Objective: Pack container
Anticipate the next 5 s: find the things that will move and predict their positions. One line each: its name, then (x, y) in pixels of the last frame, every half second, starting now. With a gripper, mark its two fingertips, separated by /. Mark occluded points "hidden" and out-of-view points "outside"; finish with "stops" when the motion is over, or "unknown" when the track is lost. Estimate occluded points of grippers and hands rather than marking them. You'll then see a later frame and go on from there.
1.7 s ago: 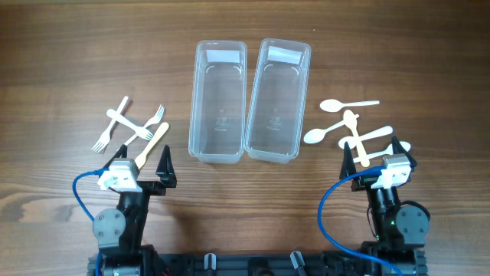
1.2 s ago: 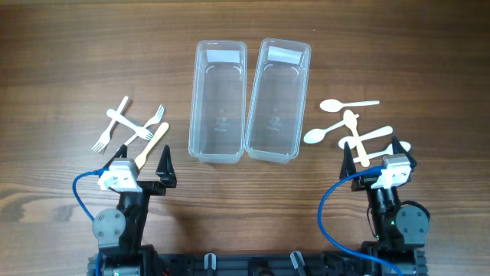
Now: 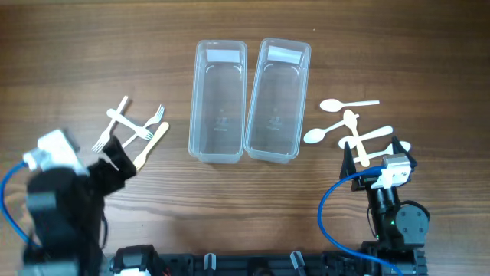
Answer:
white plastic fork: (110, 125) (110, 125) (110, 125) (110, 125) (110, 125) (110, 125) (110, 125) (94, 107) (152, 103) (238, 107) (234, 107)
robot's left gripper: (70, 158)/(115, 137) (113, 115)/(142, 102) (100, 119)/(117, 97) (93, 120)/(131, 116) (81, 133)/(115, 137) (92, 118)/(118, 126) (105, 124)/(120, 129) (107, 122)/(107, 122) (169, 49)/(169, 49) (218, 76)/(233, 78) (104, 93)/(123, 79)

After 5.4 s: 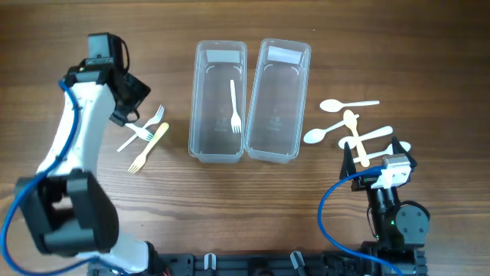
light blue plastic fork: (130, 125) (130, 125) (131, 127) (110, 87) (179, 73) (212, 91) (214, 103) (216, 115) stops
white plastic fork: (142, 128) (142, 128) (142, 129) (137, 126) hidden hidden hidden (137, 126) (137, 126) (134, 92) (153, 58)
robot's left gripper: (125, 113)/(140, 94) (122, 127)/(136, 105) (132, 129)/(134, 126) (111, 85)/(112, 84) (210, 64)/(212, 65) (180, 90)/(213, 107) (127, 101)/(163, 111) (123, 109)/(150, 118) (125, 118)/(152, 129) (137, 112)/(137, 112) (185, 48)/(186, 48)

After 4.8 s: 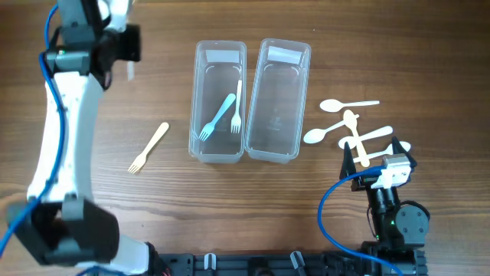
white plastic fork: (130, 41) (186, 82) (220, 107) (220, 107) (220, 107) (220, 107) (220, 107) (220, 106) (224, 106) stops
yellow plastic fork: (149, 148) (149, 148) (149, 148) (149, 148) (149, 148) (136, 119) (171, 58) (211, 105) (210, 110) stops
robot's left gripper: (135, 32)/(135, 32) (202, 74)/(234, 80) (95, 105)/(142, 109) (134, 135)/(168, 146) (141, 144)/(172, 155) (149, 141)/(150, 142) (171, 41)/(173, 41) (195, 67)/(223, 69) (111, 51)/(150, 41) (98, 55)/(137, 42) (98, 55)/(137, 42)
robot's right gripper: (348, 143)/(391, 138) (348, 143)/(391, 138) (348, 143)/(391, 137) (348, 143)/(391, 138) (348, 143)/(391, 138) (348, 143)/(391, 137) (348, 143)/(391, 138) (348, 143)/(391, 138) (348, 143)/(391, 138) (348, 143)/(391, 138) (362, 134)/(407, 134)

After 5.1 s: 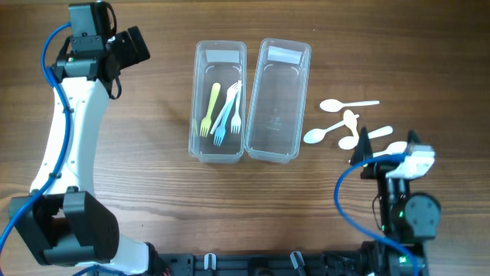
wide-handled white plastic spoon: (365, 137) (365, 137) (365, 137) (365, 137) (365, 137) (367, 138) (345, 103) (298, 86) (286, 112) stops
robot's right gripper: (365, 126)/(409, 129) (369, 35)/(412, 43) (410, 87)/(427, 107) (376, 114)/(388, 130) (368, 124)/(379, 139) (368, 136)/(370, 139) (377, 70)/(379, 72) (280, 70)/(291, 73) (369, 97)/(389, 111) (381, 135)/(393, 155) (377, 134)/(388, 153)

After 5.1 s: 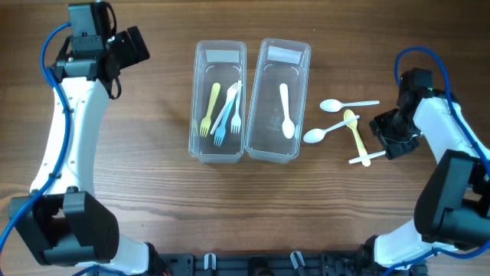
white plastic spoon: (381, 153) (381, 153) (381, 153) (369, 89) (317, 79) (289, 100) stops
white plastic spoon: (330, 129) (330, 129) (330, 129) (330, 129) (330, 129) (330, 129) (330, 129) (330, 129) (331, 130) (326, 84) (289, 85)
robot's right gripper: (377, 136)/(387, 153) (373, 143)/(381, 156) (373, 149)/(377, 156) (392, 90)/(393, 90) (289, 66)/(290, 66) (316, 68)/(344, 77) (359, 90)/(373, 107) (333, 117)/(342, 132) (334, 129)/(337, 133) (339, 71)/(340, 71) (267, 73)/(288, 71)

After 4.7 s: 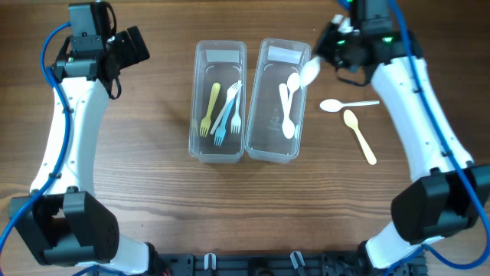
white plastic spoon: (322, 54) (268, 107) stops
yellow plastic spoon: (360, 136) (360, 136) (360, 136) (360, 136) (342, 120) (297, 79) (281, 98) (276, 105) stops
robot's right gripper: (316, 48)/(317, 49) (289, 76)/(316, 75) (350, 122)/(370, 119) (352, 132)/(370, 130) (362, 113)/(364, 113) (293, 62)/(295, 62) (278, 69)/(305, 65) (355, 82)/(382, 58) (372, 78)/(401, 57) (368, 96)/(394, 79) (366, 98)/(393, 84)

